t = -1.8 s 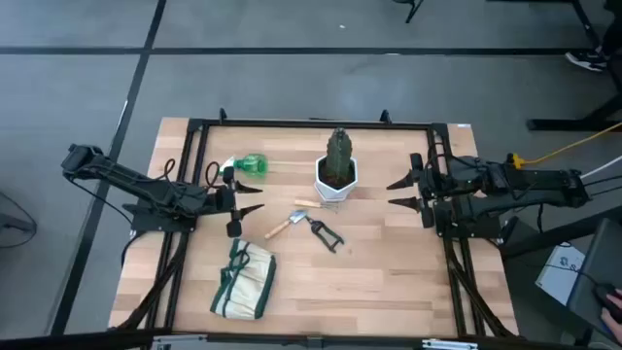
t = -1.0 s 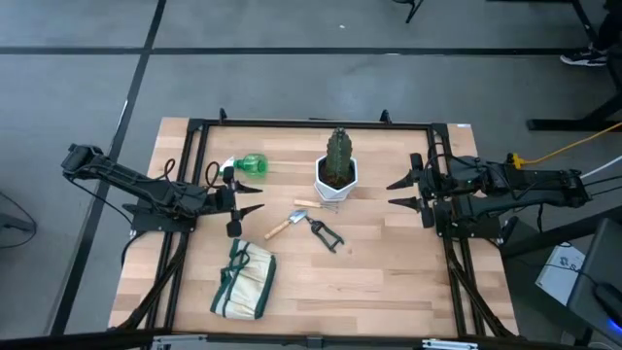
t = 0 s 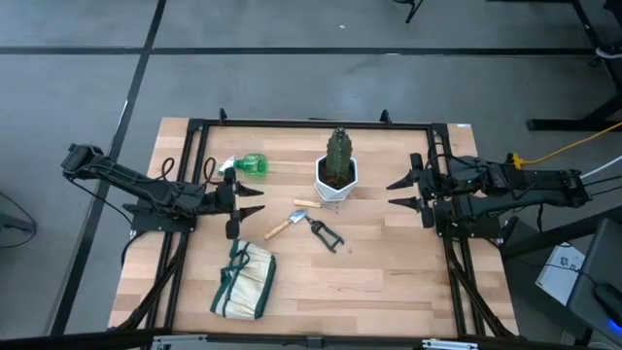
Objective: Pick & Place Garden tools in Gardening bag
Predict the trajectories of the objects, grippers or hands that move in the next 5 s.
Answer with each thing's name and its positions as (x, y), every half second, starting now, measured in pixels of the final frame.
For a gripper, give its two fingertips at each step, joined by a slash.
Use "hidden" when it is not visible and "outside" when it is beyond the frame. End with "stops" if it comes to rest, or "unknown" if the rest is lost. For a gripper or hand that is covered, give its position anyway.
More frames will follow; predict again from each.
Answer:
canvas gardening bag with green trim: (244, 281) (244, 281) (244, 281) (244, 281) (245, 281) (248, 284) (251, 286) (258, 289) (269, 293) (267, 282) (251, 231)
left gripper: (264, 193)/(265, 206) (266, 203)/(264, 216) (244, 226)/(239, 237) (231, 240)/(225, 250) (224, 252)/(217, 260) (231, 261)/(225, 268) (238, 270)/(233, 275) (249, 276)/(246, 280) (264, 277)/(261, 281) (264, 267)/(261, 271) (251, 226)/(249, 231)

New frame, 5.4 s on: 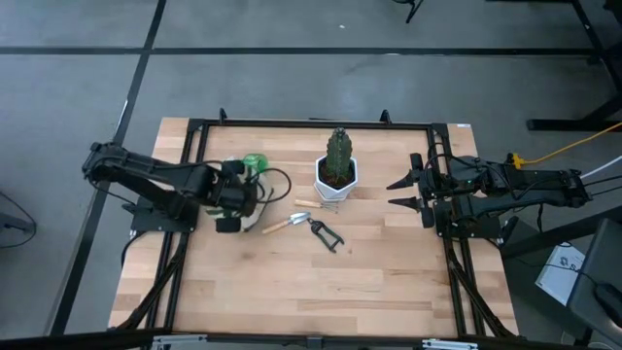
canvas gardening bag with green trim: (235, 198) (242, 200) (249, 201) (254, 202) (254, 202) (264, 195) (289, 175) (294, 171) stops
left gripper: (238, 200)/(237, 205) (244, 199)/(243, 206) (251, 198)/(249, 207) (233, 193)/(228, 210) (221, 199)/(216, 216) (248, 204)/(242, 219) (272, 187)/(270, 200) (255, 167)/(255, 178) (242, 160)/(244, 176) (245, 156)/(243, 177) (249, 154)/(247, 177)

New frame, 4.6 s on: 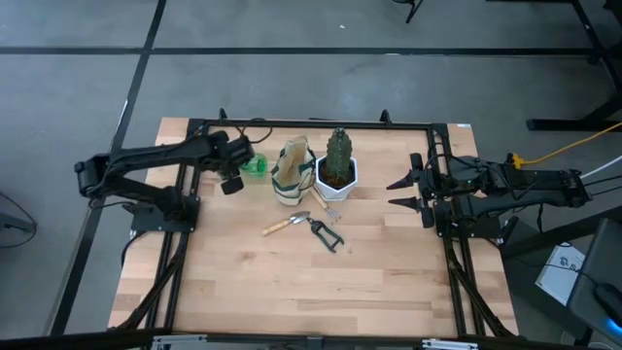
green spray bottle: (245, 164) (246, 164) (249, 161) (254, 157) (254, 154) (256, 142) (256, 127) (266, 148) (275, 157) (283, 161) (287, 159)
left gripper: (246, 156)/(243, 177) (250, 154)/(248, 177) (251, 153)/(253, 174) (251, 151)/(259, 170) (250, 148)/(259, 165) (251, 136)/(261, 151) (252, 122)/(262, 138) (265, 143)/(268, 161) (276, 152)/(276, 171) (285, 155)/(285, 176) (290, 152)/(289, 174)

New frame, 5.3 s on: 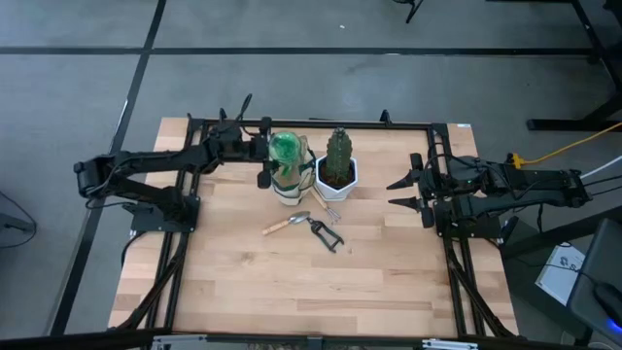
green spray bottle: (285, 154) (293, 153) (294, 147) (287, 138) (268, 142) (272, 140) (279, 135) (287, 141) (290, 141) stops
left gripper: (289, 144)/(288, 167) (295, 143)/(294, 163) (298, 137)/(300, 157) (294, 129)/(296, 149) (278, 133)/(281, 155) (283, 128)/(287, 149) (291, 123)/(295, 143) (298, 131)/(300, 151) stops

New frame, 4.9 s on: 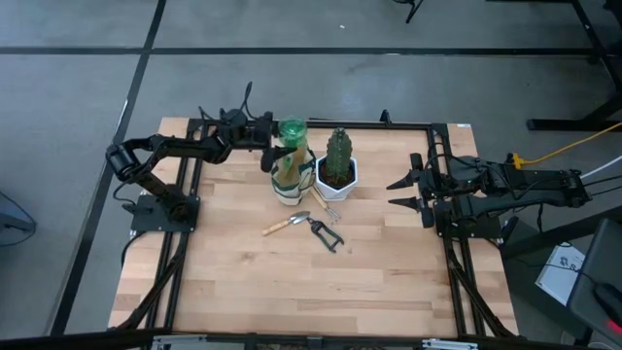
green spray bottle: (292, 139) (295, 144) (297, 149) (294, 148) (293, 152) (288, 153) (291, 157) stops
left gripper: (297, 128)/(297, 149) (300, 134)/(299, 155) (302, 140)/(300, 160) (299, 138)/(298, 159) (295, 143)/(294, 164) (290, 144)/(290, 163) (283, 147)/(283, 164) (278, 140)/(280, 159) (281, 145)/(281, 165) (289, 160)/(285, 181) (289, 177)/(284, 198)

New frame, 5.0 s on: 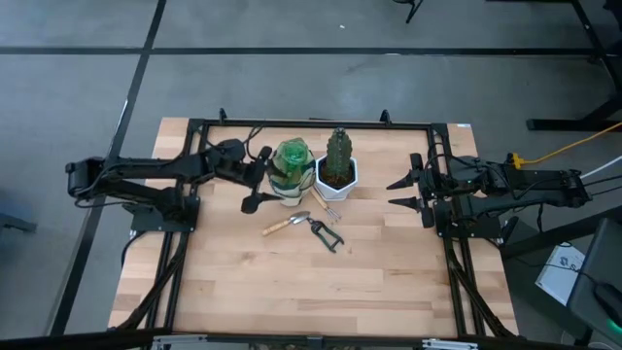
wooden-handled trowel: (287, 223) (287, 223) (287, 223) (287, 223) (286, 220) (286, 220) (278, 226) (276, 224) (275, 221) (278, 213) (280, 204)
left gripper: (289, 177)/(284, 198) (287, 203)/(281, 223) (282, 210)/(279, 226) (278, 217)/(278, 230) (277, 219)/(279, 227) (275, 220)/(277, 226) (269, 225)/(270, 231) (268, 223)/(269, 229) (268, 218)/(269, 226) (273, 211)/(274, 218) (286, 198)/(286, 206)

